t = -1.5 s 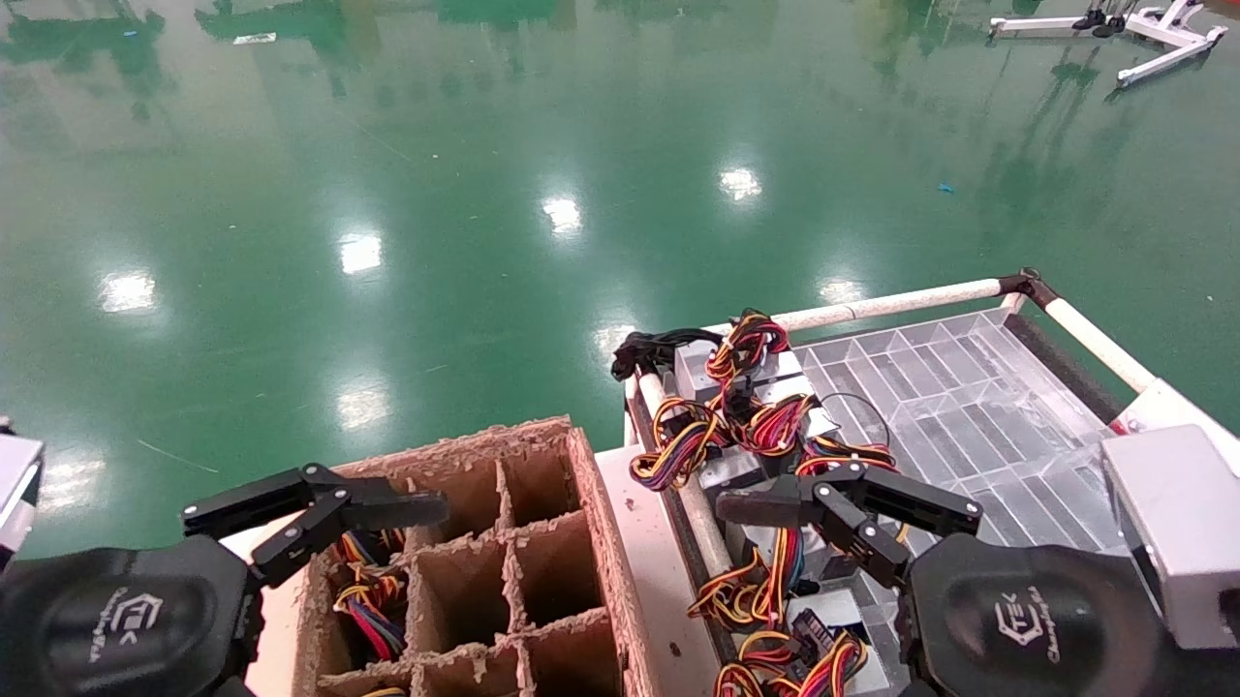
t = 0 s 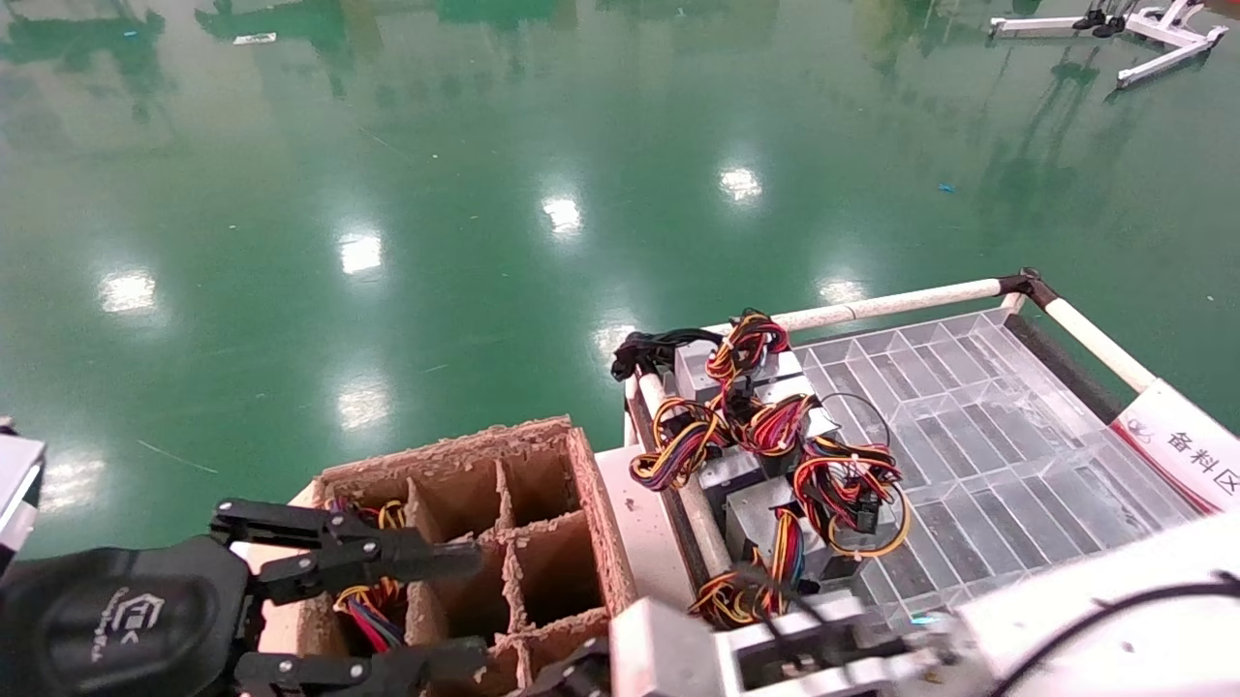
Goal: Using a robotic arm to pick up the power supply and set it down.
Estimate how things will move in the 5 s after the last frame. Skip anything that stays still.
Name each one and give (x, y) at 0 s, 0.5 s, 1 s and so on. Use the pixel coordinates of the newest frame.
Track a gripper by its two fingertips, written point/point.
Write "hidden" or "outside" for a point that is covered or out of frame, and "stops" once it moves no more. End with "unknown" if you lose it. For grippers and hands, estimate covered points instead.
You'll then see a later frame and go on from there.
grey power supply with coloured cables: hidden hidden hidden hidden hidden (504, 689) (604, 637) (818, 530) (917, 520) (925, 580) (925, 628)
robot's left gripper: (472, 663)/(472, 549) (482, 617)/(481, 585) (482, 606)/(482, 595) (482, 606)/(482, 595) (482, 609)/(482, 593) (479, 638)/(478, 567) (460, 695)/(462, 528) outside/(447, 510) stops
robot's right gripper: outside outside outside outside outside outside (638, 589)/(638, 576) (848, 415)/(848, 404) (984, 410)/(985, 400) (963, 518)/(963, 510) (906, 559)/(906, 551)

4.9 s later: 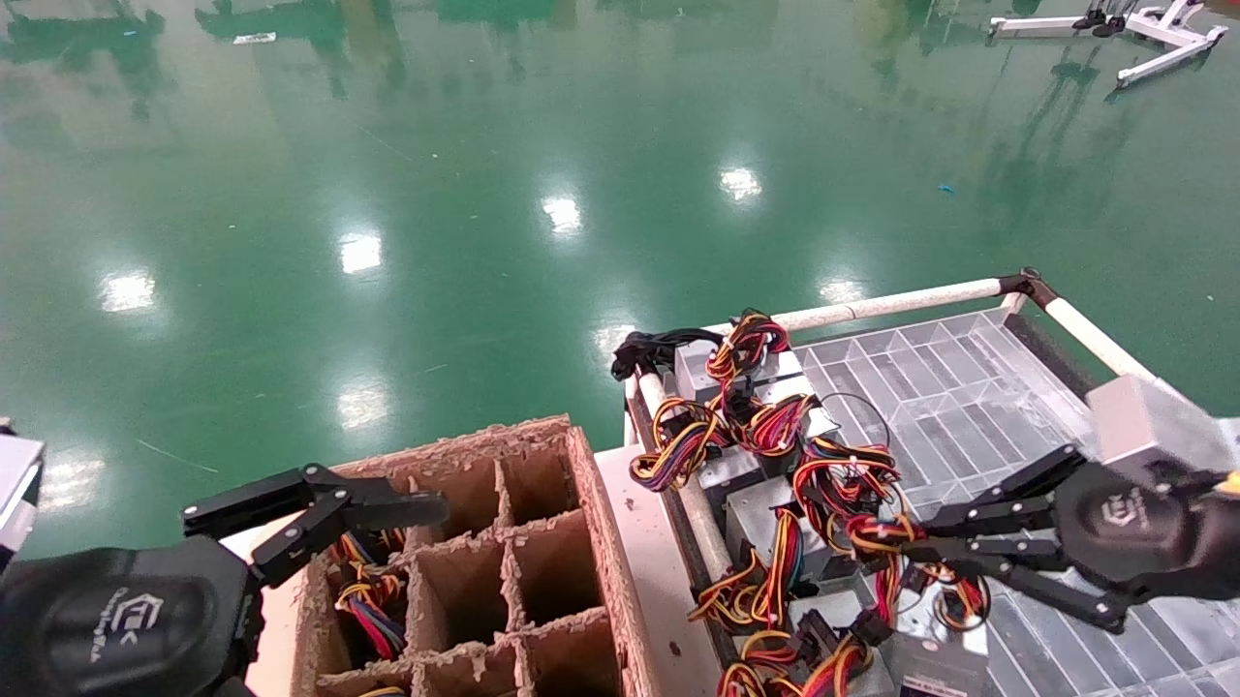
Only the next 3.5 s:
grey power supply with coloured cables: (932, 627) (898, 629) (915, 635) (933, 635) (931, 642) (926, 650) stops
robot's right gripper: (915, 558)/(915, 550) (888, 566)/(887, 557) (905, 582)/(905, 574) (922, 571)/(923, 564) (924, 559)/(925, 548) (913, 557)/(915, 516) (843, 600)/(844, 513) (787, 646)/(784, 521)

